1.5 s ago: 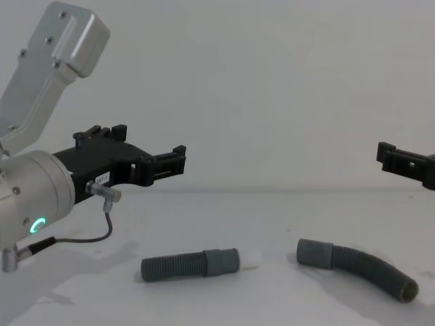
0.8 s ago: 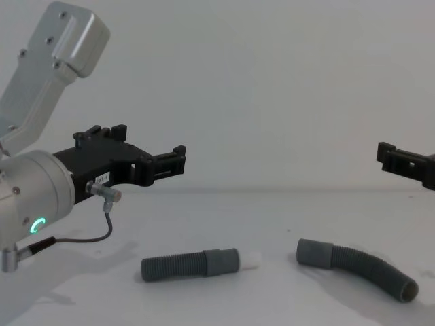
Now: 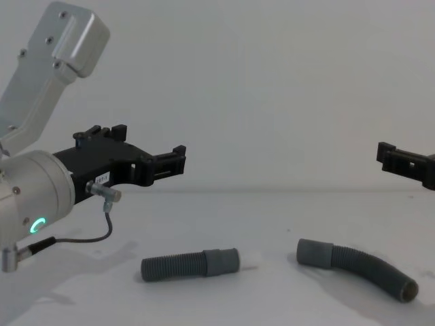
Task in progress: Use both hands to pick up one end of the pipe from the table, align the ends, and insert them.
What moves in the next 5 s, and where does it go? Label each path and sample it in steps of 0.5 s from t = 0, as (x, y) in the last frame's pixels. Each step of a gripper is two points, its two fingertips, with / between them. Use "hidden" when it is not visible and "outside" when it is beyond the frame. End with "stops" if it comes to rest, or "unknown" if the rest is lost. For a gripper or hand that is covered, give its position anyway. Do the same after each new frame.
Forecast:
robot's left gripper: (124, 129)/(181, 151) (132, 127)/(187, 149) (164, 132)/(213, 154) (199, 148)/(238, 173) (218, 182)/(245, 209) (214, 220)/(227, 249) (206, 231)/(215, 264) (205, 227)/(215, 262) (208, 229)/(217, 264) (211, 234)/(219, 272) (212, 241)/(221, 281)
robot's right gripper: (381, 150)/outside (377, 152)/outside (350, 163)/(400, 149) (335, 193)/(370, 171) (342, 218)/(368, 195) (348, 222)/(373, 200) (346, 228)/(371, 208) (340, 229)/(367, 212) (341, 229)/(370, 214) (349, 240)/(378, 223) (351, 249)/(379, 231)

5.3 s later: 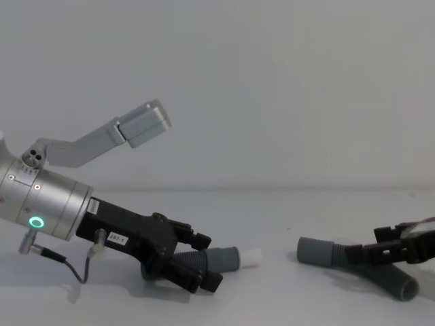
gray hose with white connector: (200, 264) (200, 264) (201, 264) (201, 264) (203, 266) (203, 266) (212, 246) (224, 199) (225, 168) (218, 164) (211, 165)
curved gray corrugated hose: (359, 265) (359, 265) (359, 265) (359, 265) (359, 269) (359, 269) (362, 250) (365, 207) (366, 172) (365, 161) (362, 157)
robot's left gripper: (211, 243)/(221, 282) (211, 245)/(221, 283) (212, 245)/(222, 283) (214, 249)/(223, 279) (216, 255)/(219, 269) (216, 256)/(219, 269) (220, 246)/(224, 259) (233, 190)/(237, 204) (237, 148)/(240, 164) (218, 153)/(219, 170) (212, 153)/(213, 170)
robot's right gripper: (348, 254)/(376, 235) (346, 268)/(371, 246) (346, 274)/(370, 252) (348, 271)/(365, 256) (355, 267)/(362, 260) (355, 267)/(362, 261) (356, 258)/(363, 252) (363, 207)/(370, 200) (362, 165)/(370, 157) (368, 170)/(374, 159) (366, 168)/(372, 155)

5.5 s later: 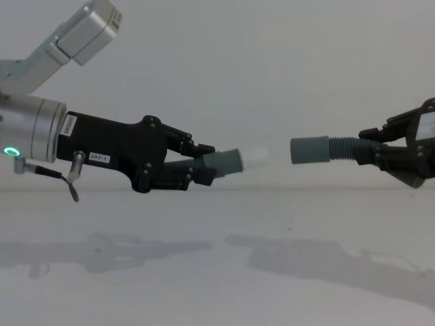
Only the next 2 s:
curved gray corrugated hose: (358, 153) (350, 155) (342, 156) (338, 157) (336, 156)
robot's right gripper: (356, 155)/(361, 141) (346, 157)/(351, 143) (340, 159)/(344, 144) (336, 158)/(340, 144) (334, 157)/(338, 142)

